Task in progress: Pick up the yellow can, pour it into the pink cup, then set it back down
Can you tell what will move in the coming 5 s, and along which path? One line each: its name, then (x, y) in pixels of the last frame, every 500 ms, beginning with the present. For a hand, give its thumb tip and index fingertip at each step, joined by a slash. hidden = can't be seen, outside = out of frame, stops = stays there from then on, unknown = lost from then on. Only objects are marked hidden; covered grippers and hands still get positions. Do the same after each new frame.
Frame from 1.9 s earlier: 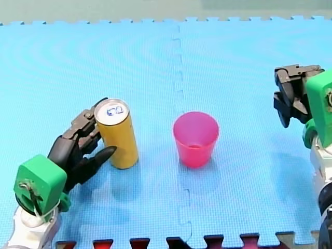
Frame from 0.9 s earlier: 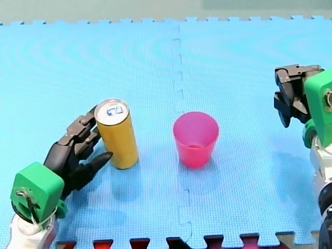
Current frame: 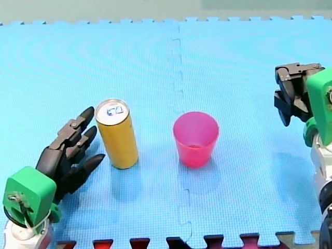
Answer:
left hand: (104, 155)/(93, 107) (105, 155)/(93, 107) (115, 151)/(101, 101) (121, 151)/(108, 100) (127, 151)/(115, 97) (129, 147)/(113, 94) (128, 142)/(110, 94) (129, 142)/(111, 94) (131, 142)/(112, 95) (133, 135)/(115, 91) (133, 131)/(114, 89)

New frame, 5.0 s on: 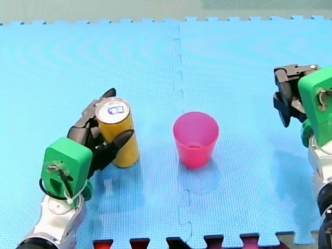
yellow can: (118, 132) (114, 126) (112, 126) (113, 123) (120, 113) (126, 102) (134, 92) (144, 84) (149, 78) (146, 73) (147, 74)
left hand: (133, 131)/(114, 89) (130, 125)/(109, 91) (129, 126)/(108, 93) (129, 123)/(110, 90) (136, 113)/(117, 77) (143, 103)/(125, 63) (152, 96)/(136, 53) (162, 93)/(148, 46) (167, 89)/(156, 39) (166, 91)/(159, 40) (166, 97)/(163, 45)
right hand: (286, 127)/(290, 106) (285, 128)/(289, 107) (284, 128)/(289, 107) (282, 130)/(286, 109) (279, 131)/(284, 110) (277, 133)/(281, 112) (275, 135)/(280, 114) (274, 136)/(279, 115) (272, 135)/(276, 115) (271, 136)/(275, 115) (270, 136)/(273, 116)

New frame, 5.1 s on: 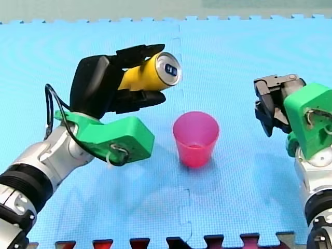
yellow can: (147, 75) (153, 81) (154, 82) (150, 81) (150, 81) (144, 78) (134, 73) (130, 79) (122, 91) (117, 107) (116, 109)
left hand: (165, 98)/(164, 46) (170, 104)/(177, 52) (170, 105)/(180, 53) (168, 104)/(180, 53) (168, 104)/(178, 53) (165, 100)/(166, 47) (157, 91)/(143, 37) (153, 93)/(134, 41) (141, 97)/(116, 51) (131, 107)/(108, 67) (124, 105)/(103, 70)
right hand: (269, 136)/(272, 116) (270, 138)/(273, 117) (270, 140)/(274, 119) (270, 139)/(275, 119) (271, 139)/(275, 118) (273, 139)/(277, 118) (274, 138)/(279, 118) (276, 138)/(280, 117) (277, 139)/(281, 118) stops

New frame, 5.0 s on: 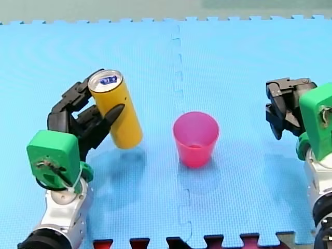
yellow can: (116, 109) (111, 115) (103, 117) (95, 118) (95, 112) (99, 109) (105, 113) (107, 117) (109, 121) (110, 125) (113, 127)
left hand: (124, 105)/(103, 70) (121, 111)/(100, 75) (115, 115)/(92, 78) (110, 117)/(84, 79) (109, 109)/(83, 73) (112, 106)/(87, 70) (117, 109)/(92, 74) (118, 113)/(94, 78) (120, 117)/(96, 82) (121, 119)/(98, 86) (125, 123)/(103, 89)
right hand: (279, 140)/(284, 118) (279, 140)/(284, 118) (282, 139)/(287, 118) (286, 138)/(291, 117) (292, 135)/(296, 114) (294, 134)/(299, 113) (296, 134)/(301, 113) (297, 134)/(303, 112) (299, 134)/(304, 112) stops

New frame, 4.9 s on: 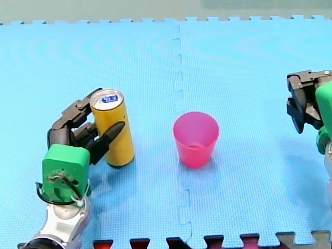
yellow can: (113, 127) (119, 129) (117, 131) (117, 132) (117, 134) stops
left hand: (125, 122)/(102, 89) (131, 127)/(108, 91) (135, 133)/(106, 89) (137, 138)/(102, 88) (135, 141)/(95, 87) (126, 146)/(86, 85) (123, 155)/(83, 91) (118, 165)/(83, 98) (115, 168)/(80, 101) stops

